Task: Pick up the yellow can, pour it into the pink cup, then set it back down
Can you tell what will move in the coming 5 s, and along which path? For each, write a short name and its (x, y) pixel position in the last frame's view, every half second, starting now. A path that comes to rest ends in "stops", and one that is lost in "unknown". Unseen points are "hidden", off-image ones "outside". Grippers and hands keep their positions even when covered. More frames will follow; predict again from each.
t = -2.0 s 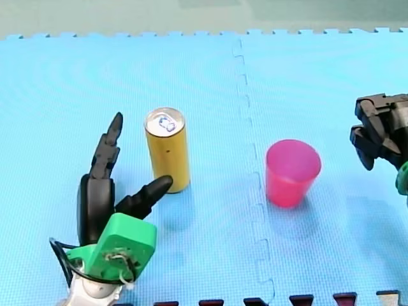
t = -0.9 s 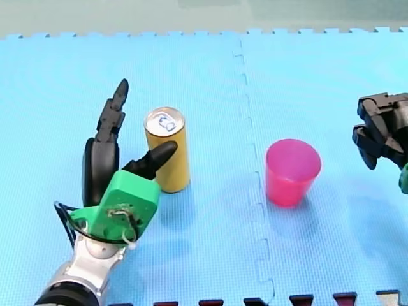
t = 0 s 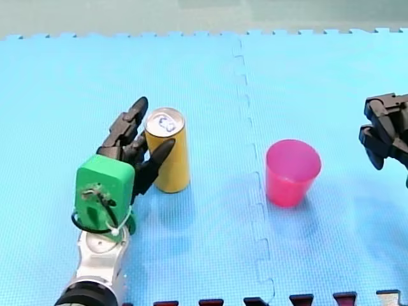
yellow can: (168, 150) (168, 150) (168, 150) (168, 150) (168, 150) (168, 150) (169, 149) (171, 150) (179, 151) stops
robot's left hand: (165, 131) (169, 133) (172, 137) (173, 146) (172, 147) (170, 133) (171, 134) (177, 139) (189, 146) (184, 142) (177, 137)

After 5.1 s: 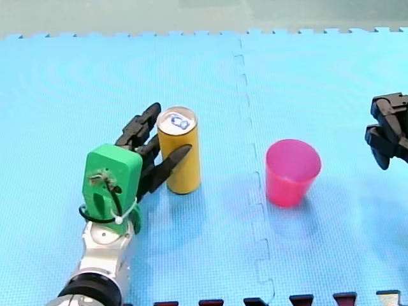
yellow can: (180, 150) (181, 148) (182, 150) (184, 150) (186, 150) (186, 151) (187, 150) (186, 149) (182, 146) (179, 145) (176, 142)
robot's left hand: (177, 137) (181, 141) (189, 147) (190, 142) (188, 137) (192, 142) (200, 143) (199, 140) (195, 139) (191, 139) (187, 135)
robot's right hand: (373, 145) (372, 145) (372, 144) (372, 145) (372, 145) (372, 145) (371, 145) (369, 146) (369, 145) (366, 146) (364, 146)

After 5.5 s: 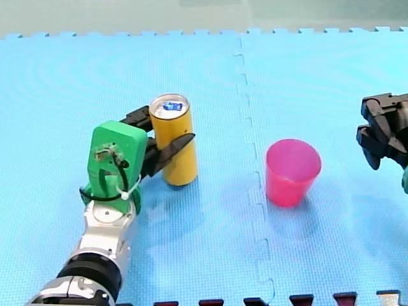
yellow can: (174, 140) (177, 128) (187, 105) (193, 99) (200, 101) (214, 108) (223, 113) (227, 116) (229, 115) (230, 111) (232, 111)
robot's left hand: (188, 133) (190, 118) (201, 99) (204, 95) (212, 98) (229, 108) (238, 115) (241, 120) (244, 122) stops
robot's right hand: (363, 146) (362, 146) (358, 144) (355, 144) (354, 144) (352, 145) (352, 145) (352, 146) (353, 145) (353, 143) (355, 138)

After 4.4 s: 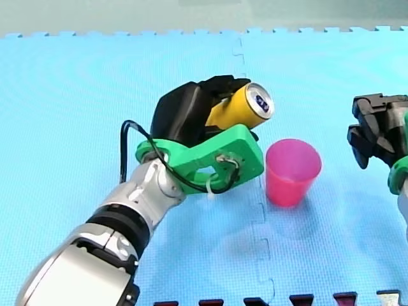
yellow can: (229, 112) (233, 111) (231, 111) (225, 113) (218, 110) (213, 106) (203, 99) (206, 103) (190, 119) (180, 126) (174, 129)
robot's left hand: (242, 121) (245, 120) (242, 118) (237, 121) (228, 120) (225, 116) (213, 105) (217, 105) (205, 118) (185, 125) (185, 122)
robot's right hand: (352, 144) (355, 139) (354, 137) (354, 137) (351, 140) (352, 141) (353, 141) (355, 141) (355, 141) (359, 140) (362, 140)

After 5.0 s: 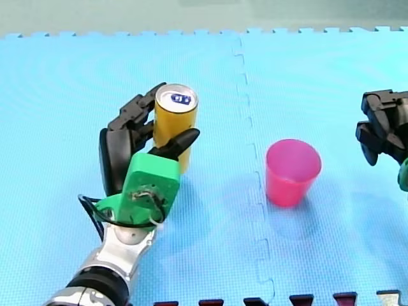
yellow can: (174, 129) (172, 134) (170, 135) (168, 137) (169, 140) (172, 143) (168, 137) (175, 139) (180, 142) (183, 146) (182, 149)
robot's left hand: (185, 122) (183, 124) (183, 125) (181, 128) (180, 133) (183, 134) (180, 125) (189, 130) (193, 134) (194, 137) (194, 138)
robot's right hand: (362, 140) (364, 139) (369, 140) (371, 140) (371, 140) (372, 140) (380, 137) (388, 136) (389, 135) (390, 135) (393, 135)

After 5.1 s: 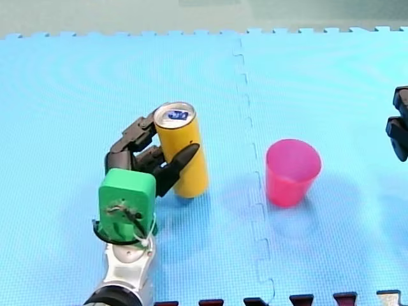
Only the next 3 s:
yellow can: (182, 149) (180, 155) (183, 154) (185, 157) (180, 154) (178, 159) (178, 159)
robot's left hand: (194, 139) (190, 135) (186, 131) (189, 130) (186, 131) (155, 146) (150, 151)
robot's right hand: (393, 135) (393, 134) (391, 135) (393, 134) (390, 135) (386, 136) (379, 136)

